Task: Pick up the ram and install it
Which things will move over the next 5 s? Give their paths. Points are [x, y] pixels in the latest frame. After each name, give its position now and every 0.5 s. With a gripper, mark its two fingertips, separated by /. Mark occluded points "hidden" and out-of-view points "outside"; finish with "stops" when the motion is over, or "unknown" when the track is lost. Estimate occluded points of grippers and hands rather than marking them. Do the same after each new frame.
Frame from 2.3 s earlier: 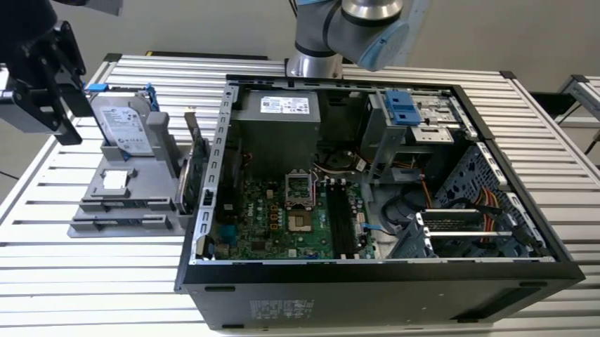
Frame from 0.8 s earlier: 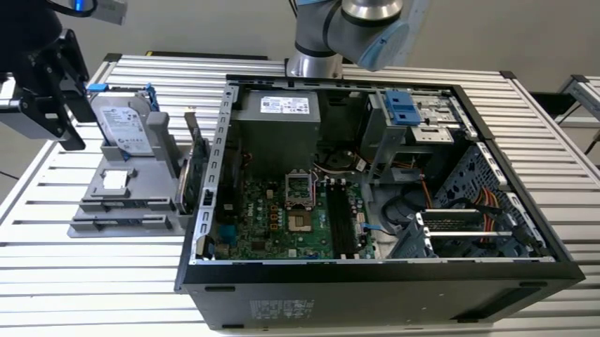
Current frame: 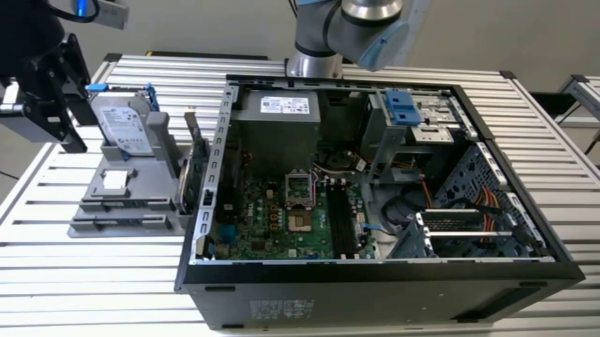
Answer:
gripper: [88, 105]/[68, 155] [89, 107]/[69, 157] [90, 109]/[70, 159] [91, 111]/[72, 161] [92, 113]/[73, 163] [93, 114]/[74, 164] [94, 116]/[75, 166] [95, 118]/[76, 168] [96, 121]/[78, 170] [98, 124]/[80, 173] [99, 126]/[82, 176]

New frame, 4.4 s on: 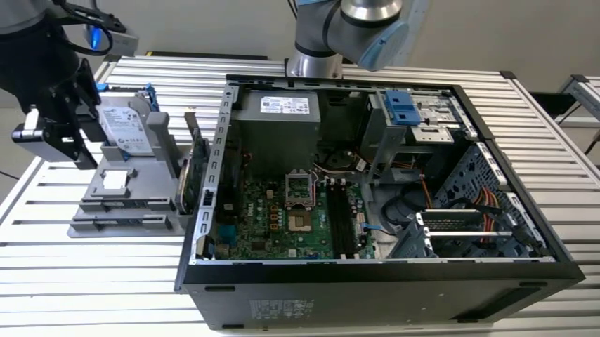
gripper: [98, 123]/[80, 173] [99, 126]/[81, 175] [101, 128]/[83, 178] [102, 131]/[84, 180] [103, 133]/[85, 182] [105, 136]/[87, 185] [106, 138]/[88, 187] [108, 141]/[90, 190] [109, 143]/[91, 192] [110, 146]/[93, 194] [111, 149]/[93, 197]

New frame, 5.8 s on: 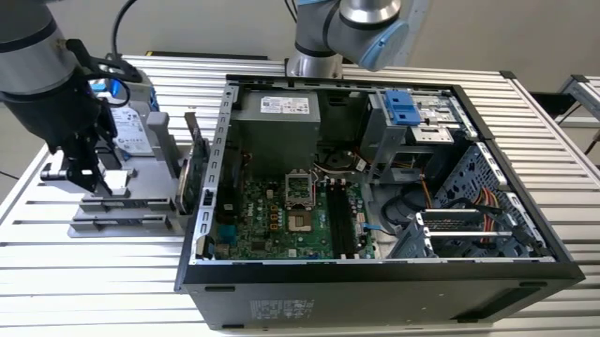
gripper: [113, 153]/[96, 201] [114, 155]/[97, 204] [115, 158]/[98, 206] [116, 160]/[99, 209] [117, 163]/[100, 211] [118, 165]/[102, 213] [119, 167]/[103, 215] [121, 170]/[104, 217] [122, 172]/[106, 220] [123, 175]/[107, 222] [124, 178]/[108, 225]

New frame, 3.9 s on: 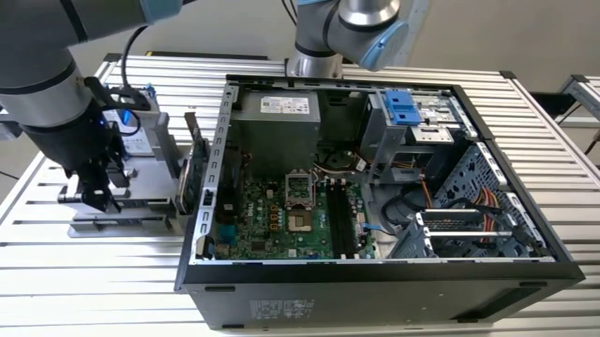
gripper: [121, 172]/[106, 219] [123, 174]/[107, 222] [124, 177]/[108, 225] [124, 180]/[109, 228] [126, 183]/[110, 230] [127, 185]/[111, 232] [129, 187]/[113, 234] [130, 189]/[114, 236] [130, 191]/[115, 238] [130, 193]/[115, 240] [129, 196]/[113, 244]

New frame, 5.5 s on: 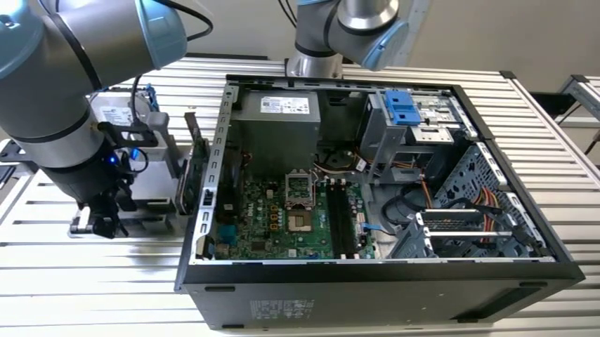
gripper: [129, 197]/[113, 245] [129, 197]/[113, 245] [124, 224]/[124, 224] stops

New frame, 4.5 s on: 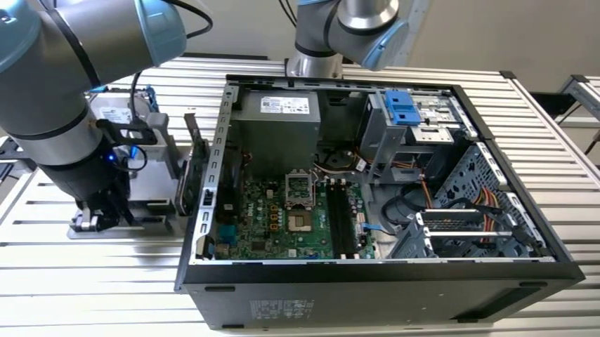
RAM stick: [117, 222] [117, 220] [116, 219] [115, 217] [114, 216] [114, 215] [113, 213] [112, 212] stops
gripper: [124, 222]/[124, 222] [123, 221]/[123, 221] [122, 219]/[122, 219] [121, 218]/[121, 218] [120, 217]/[120, 217] [119, 215]/[119, 215] [119, 214]/[119, 214] [118, 213]/[118, 213] stops

